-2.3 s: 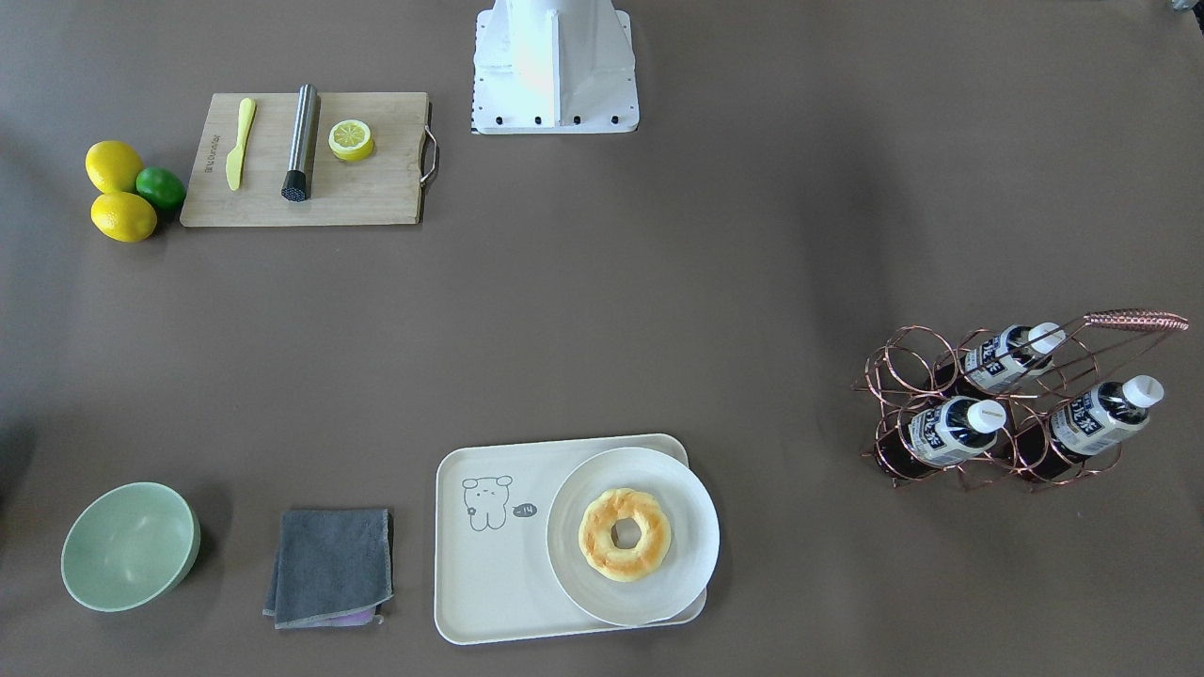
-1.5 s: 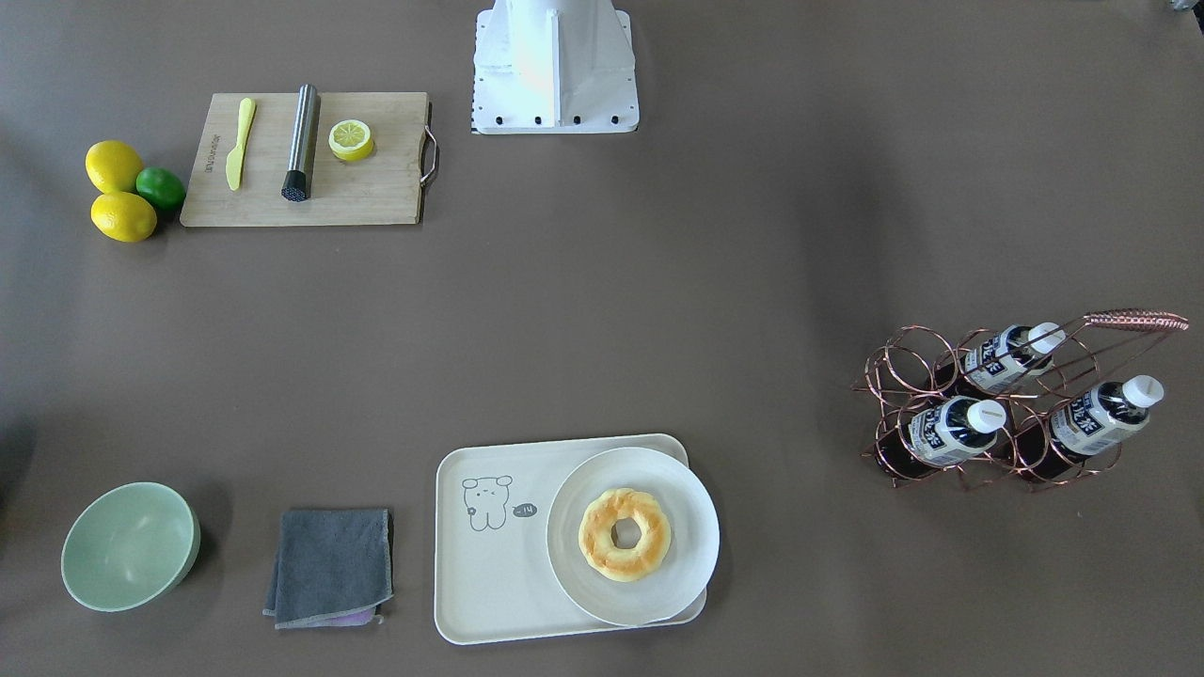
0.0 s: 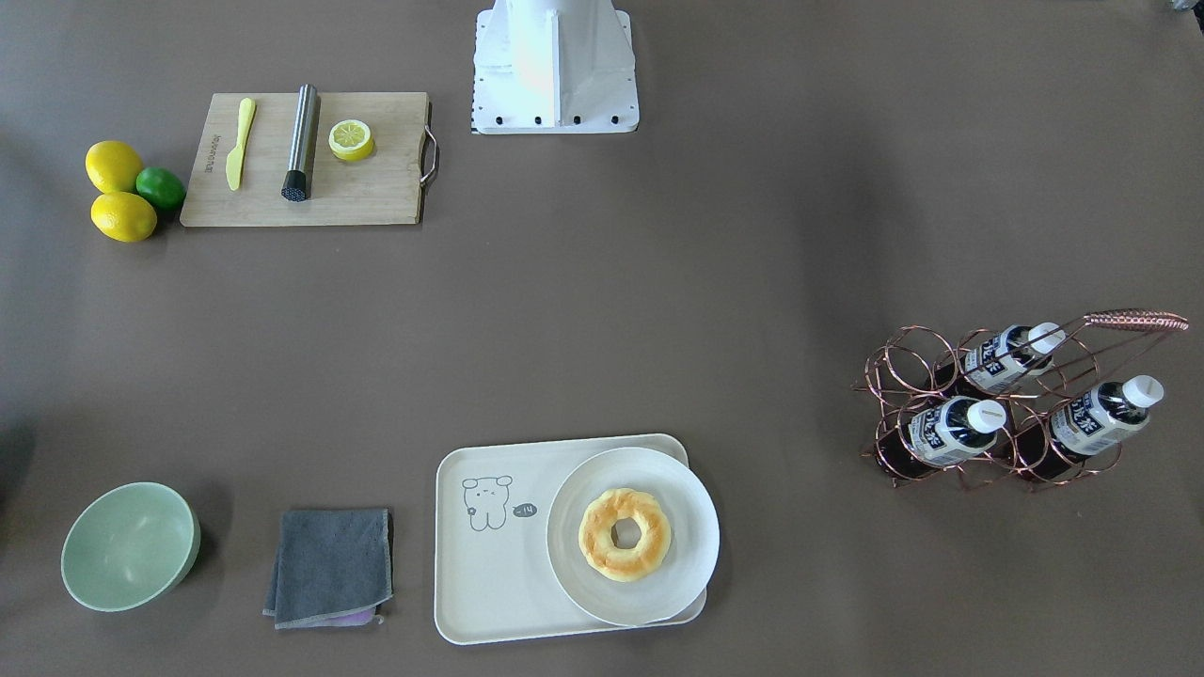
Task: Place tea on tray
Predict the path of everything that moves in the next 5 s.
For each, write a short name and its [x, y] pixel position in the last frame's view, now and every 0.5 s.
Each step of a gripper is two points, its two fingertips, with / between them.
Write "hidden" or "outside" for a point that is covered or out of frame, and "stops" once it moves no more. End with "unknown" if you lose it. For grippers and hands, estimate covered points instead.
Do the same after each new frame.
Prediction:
robot's left gripper: outside outside outside outside outside outside/[1163, 252] [1166, 192]/[1092, 178] [1131, 183]/[1057, 168] [1089, 230]/[1011, 218] [1085, 278]/[1007, 268] [1098, 323]/[1017, 317]

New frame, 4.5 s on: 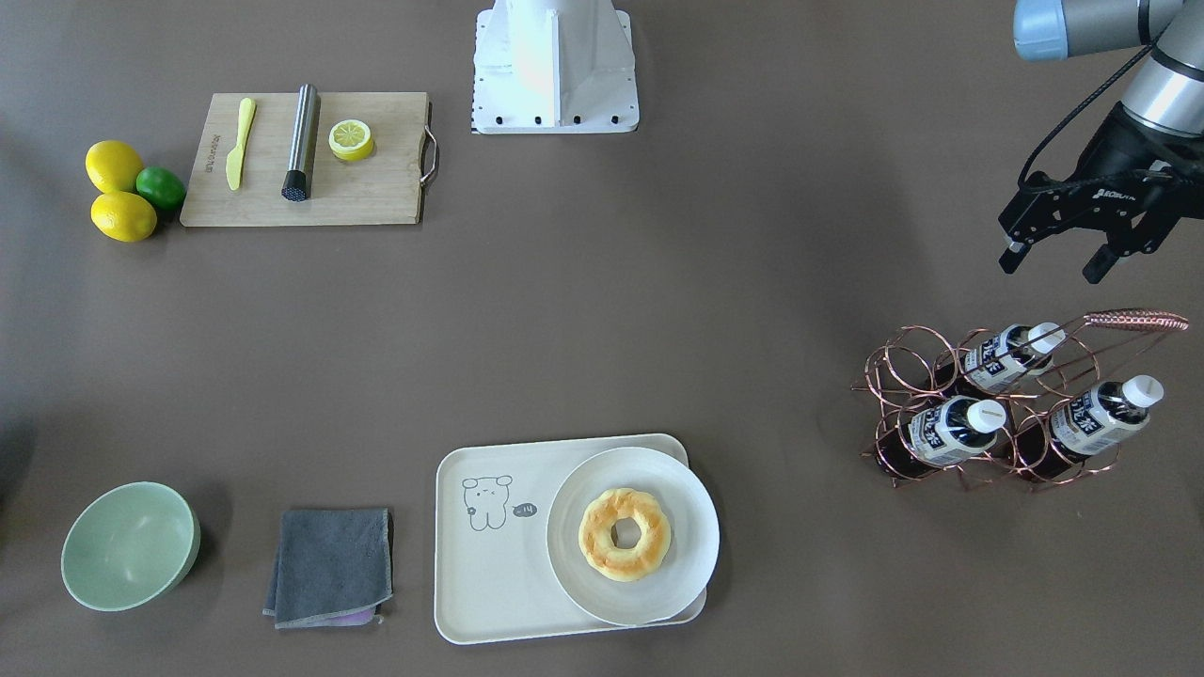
tea bottle with white cap: [997, 361] [997, 361] [997, 361] [997, 361] [997, 361] [997, 361] [997, 361] [997, 361] [997, 361] [1009, 356] [1031, 346]
robot's left gripper: [1085, 278]/[1007, 268] [1098, 324]/[1017, 318] [1096, 353]/[1014, 348] [1079, 334]/[1001, 326] [1084, 318]/[1006, 310] [1083, 325]/[1010, 318] [1074, 344]/[1014, 338] [1072, 352]/[1017, 348] [1077, 345]/[1023, 341] [1060, 348]/[1032, 345] [1087, 341]/[1057, 338]

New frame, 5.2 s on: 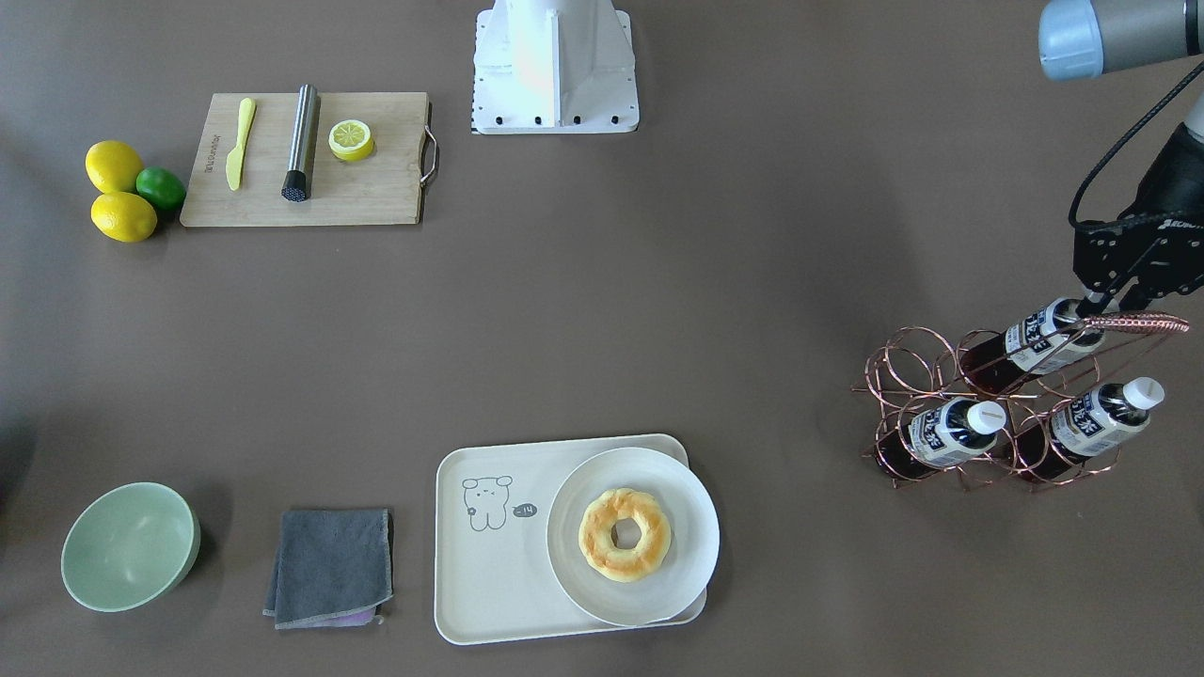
tea bottle with white cap: [1038, 342] [1067, 309] [1033, 279] [908, 251] [783, 224] [670, 212] [583, 215] [569, 222] [557, 228] stops
robot's left gripper: [1112, 325]/[1080, 322] [1173, 270]/[1138, 268] [1167, 216]/[1134, 212] [1043, 155]/[1013, 151] [853, 148]/[823, 147] [693, 175]/[663, 176] [606, 166]/[577, 168] [581, 171]/[553, 172] [575, 181]/[548, 181] stops

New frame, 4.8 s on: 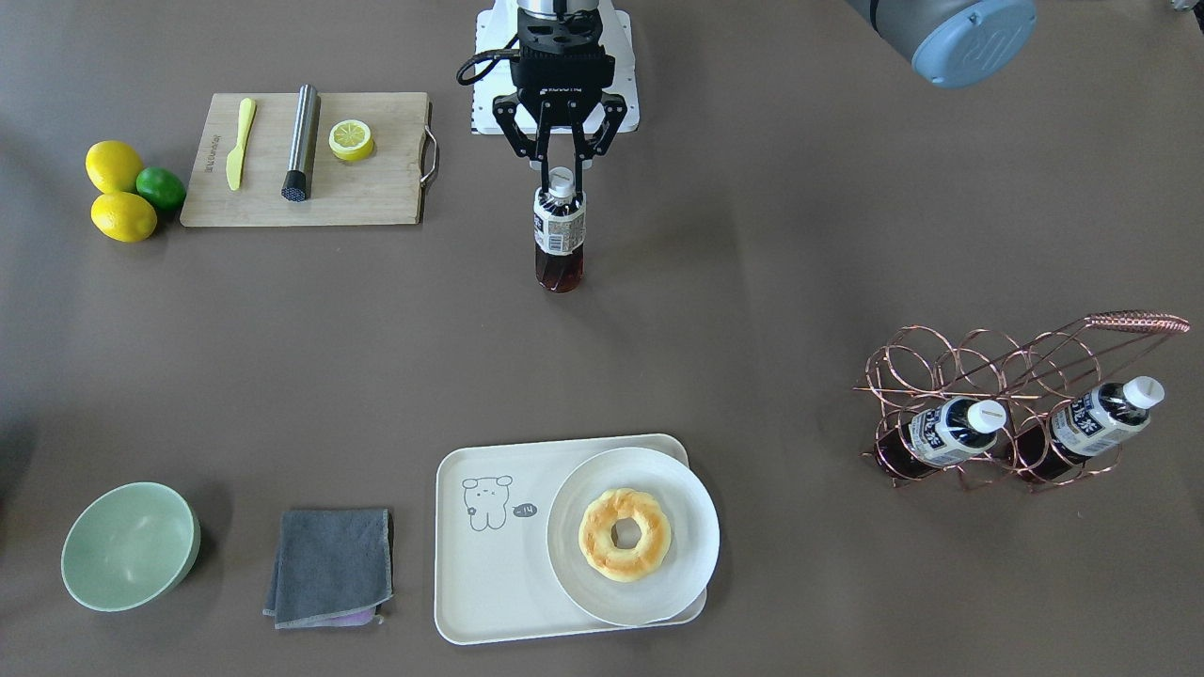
robot's left gripper: [576, 188]/[548, 188] [584, 186]/[540, 187] [602, 172]/[523, 172] [699, 191]/[614, 191] [832, 185]/[748, 190] [1056, 192]/[959, 203] outside outside outside outside outside
robot's right gripper: outside outside outside outside outside [110, 298]/[24, 317] [307, 288]/[218, 306] [408, 275]/[319, 287] [501, 232]/[413, 236] [541, 207]/[455, 211] [569, 190]/[489, 195]

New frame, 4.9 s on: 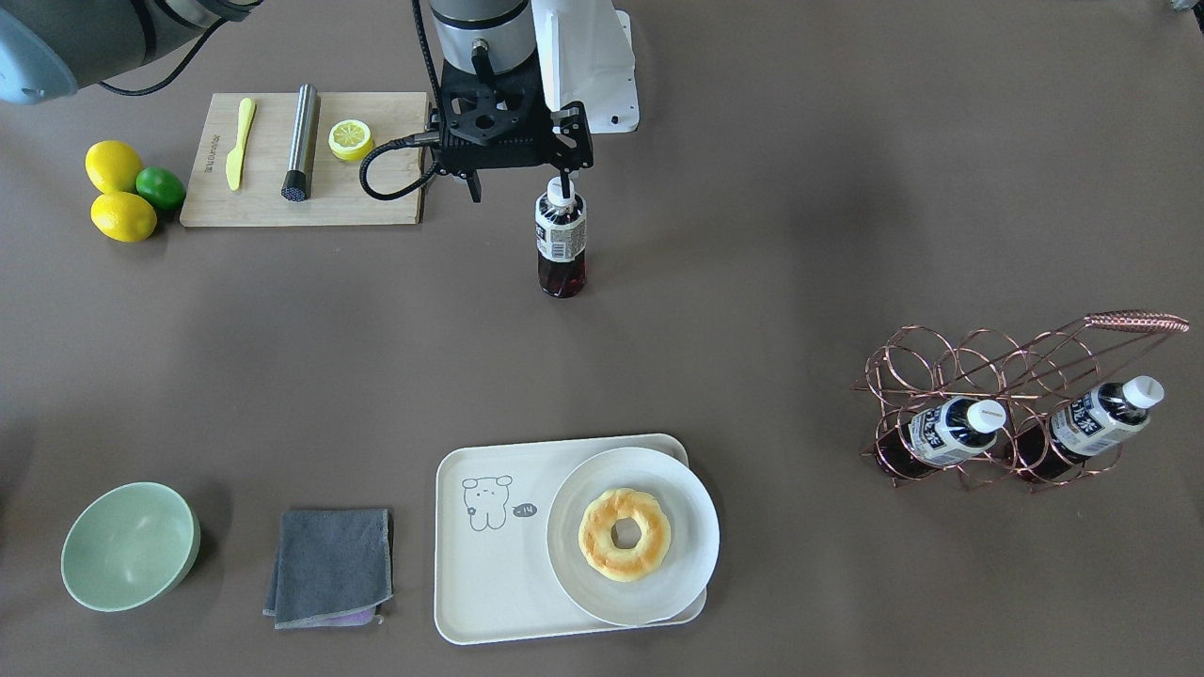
tea bottle with white cap: [561, 239] [561, 239] [561, 239] [561, 239] [561, 239] [561, 239] [559, 238] [558, 236] [556, 239] [530, 316] [504, 394]
robot's right gripper: [563, 195]/[481, 199] [595, 182]/[519, 187] [608, 195]/[533, 199] [600, 200]/[529, 203] [598, 200]/[527, 203] [585, 206]/[529, 208] [585, 201]/[531, 203] [576, 206]/[531, 208] [566, 199]/[538, 200] [533, 211]/[502, 213] [497, 312]/[461, 312]

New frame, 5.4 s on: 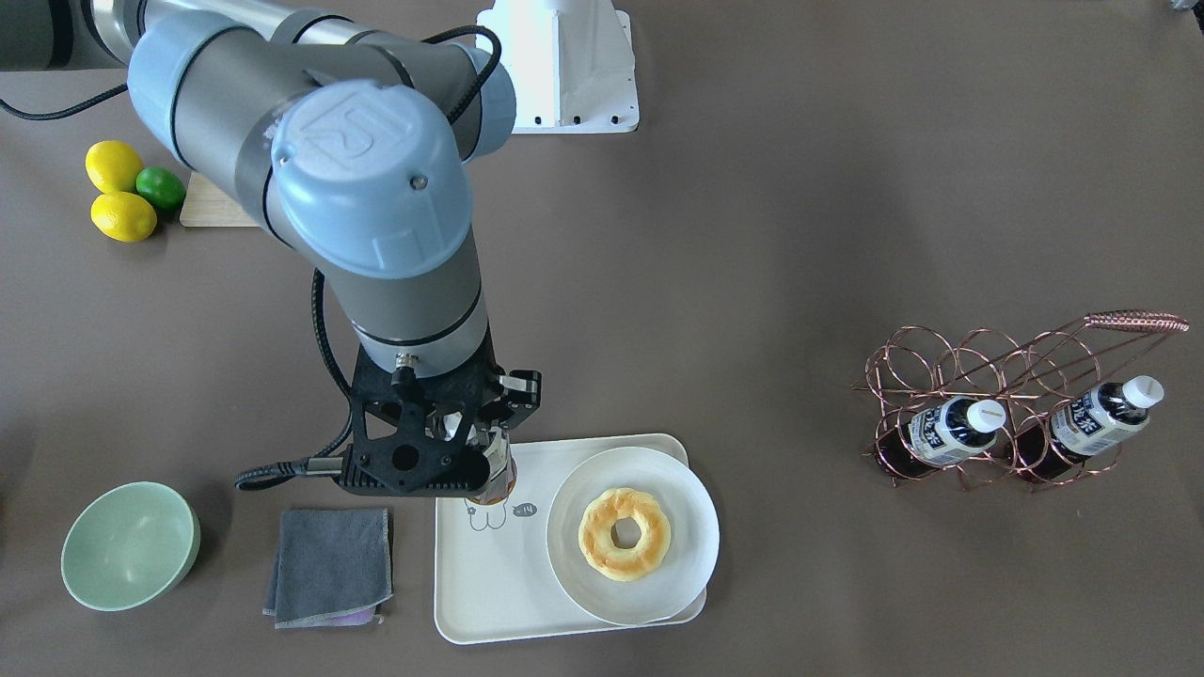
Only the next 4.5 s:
tea bottle with white cap: [482, 461] [469, 500] [469, 518] [475, 525] [482, 532] stops
robot's right gripper: [482, 429]/[446, 428] [469, 480]/[433, 480] [469, 515]/[434, 516] [485, 514]/[450, 516] [489, 513]/[452, 516] [521, 479]/[424, 486] [436, 326]/[328, 326] [143, 326]/[22, 335] outside outside

